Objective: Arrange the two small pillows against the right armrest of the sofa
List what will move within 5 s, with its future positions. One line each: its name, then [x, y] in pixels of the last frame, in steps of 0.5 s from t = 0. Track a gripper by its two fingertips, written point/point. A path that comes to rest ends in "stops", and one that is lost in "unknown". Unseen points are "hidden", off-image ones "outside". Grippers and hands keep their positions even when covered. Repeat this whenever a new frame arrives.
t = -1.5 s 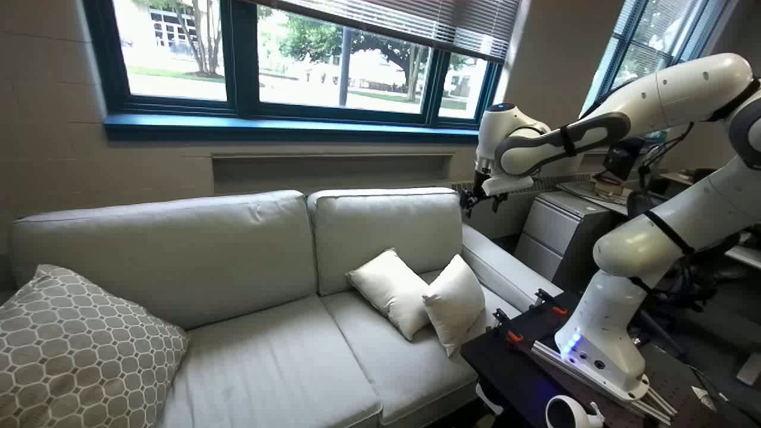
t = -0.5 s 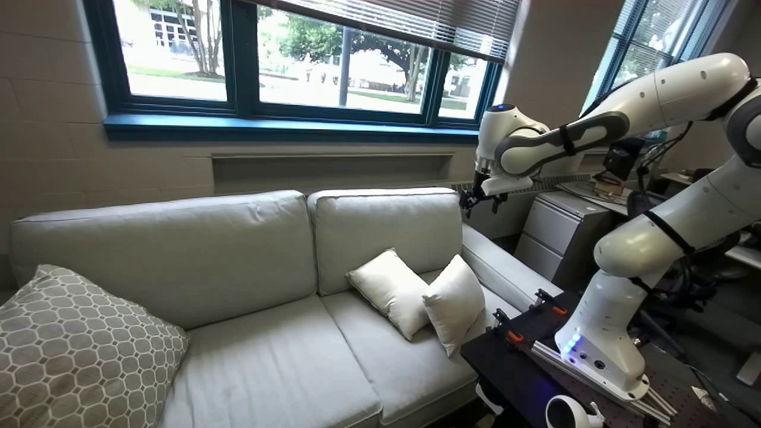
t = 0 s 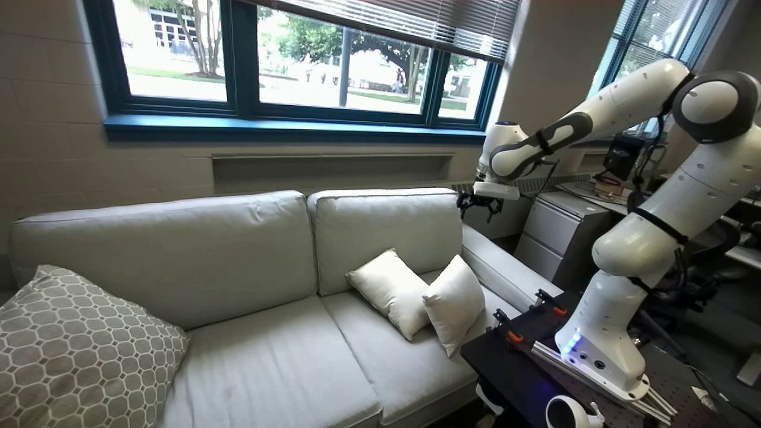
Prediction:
gripper: [487, 220]/[464, 217] [492, 241]/[471, 232] [490, 252]/[470, 242] [486, 254]/[468, 244] [473, 255]/[457, 245] [464, 257]/[449, 248] [445, 271]/[428, 265] [448, 285]/[431, 282] [452, 273]/[435, 269] [450, 258]/[433, 253] [455, 278]/[437, 275]

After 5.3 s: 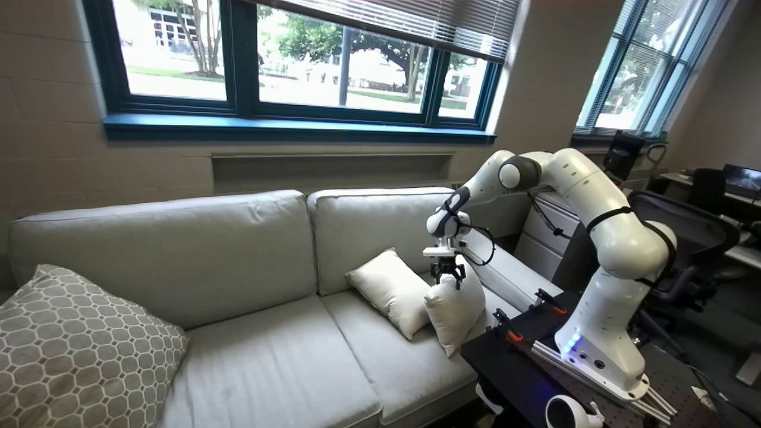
small white pillow: [455, 304] [455, 305] [455, 302] [452, 288] [460, 259] [476, 244] [479, 252] [482, 262] [489, 267] [481, 268] [486, 280]
gripper: [459, 288]/[440, 286] [459, 290]/[443, 290] [453, 290]/[447, 290] [446, 268]/[444, 267] [461, 240]/[460, 239] [482, 222]/[482, 222] [479, 230]/[479, 230] [484, 250]/[485, 250] [486, 247]/[488, 247] [477, 247]/[479, 247] [484, 261]/[485, 261]

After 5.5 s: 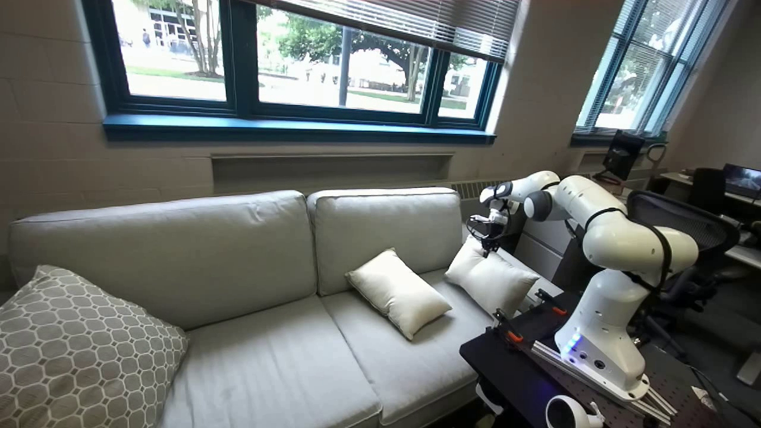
gripper: [487, 257]/[488, 258] [485, 260]/[487, 260] [495, 260]/[496, 260] [494, 261]/[495, 261] [492, 259]/[499, 261] [497, 255]/[508, 258] [500, 246]/[510, 247] [487, 226]/[493, 223] [466, 217]/[469, 210] [469, 218]/[472, 212] [468, 230]/[469, 225]

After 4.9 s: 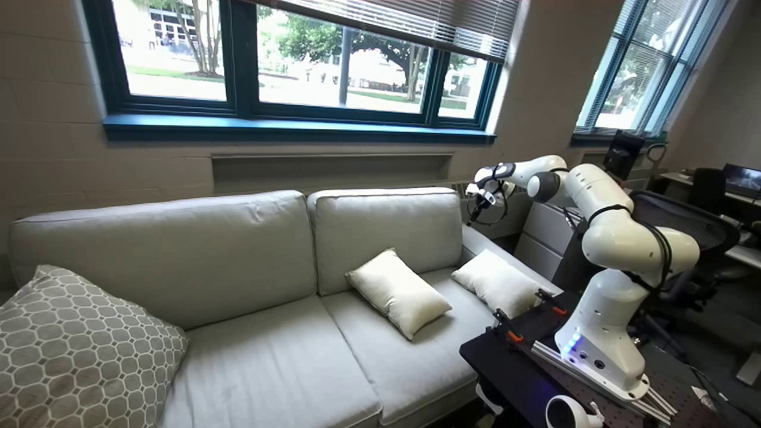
gripper: [469, 226]/[471, 220] [470, 242]/[468, 237] [468, 244]/[464, 240] [452, 245]/[447, 241] [436, 246]/[431, 242] [436, 245]/[432, 242] [432, 253]/[431, 250] [426, 267]/[427, 266] [419, 272]/[421, 272] stops

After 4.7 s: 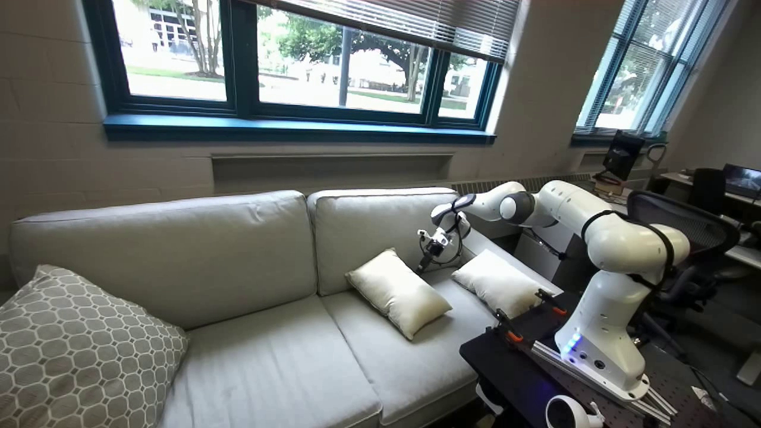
gripper: [418, 273]/[420, 273] [411, 279]/[415, 278] [413, 285]/[417, 284] [413, 288]/[415, 288] [412, 288]/[413, 289] [405, 287]/[406, 287] [394, 281]/[394, 281] [388, 269]/[388, 269] [398, 263]/[398, 263] [407, 270]/[406, 269] [410, 287]/[413, 282]

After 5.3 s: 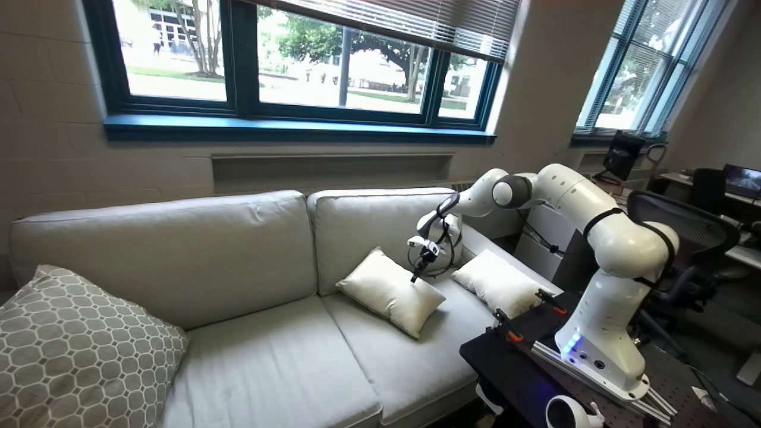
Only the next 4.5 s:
gripper: [413, 281]/[418, 276] [410, 269]/[415, 263] [412, 269]/[416, 263] [413, 274]/[416, 270] [416, 277]/[418, 276] [414, 276]/[419, 273] [408, 282]/[413, 279] [404, 284]/[407, 285] [400, 285]/[400, 289] [398, 290]/[398, 293]

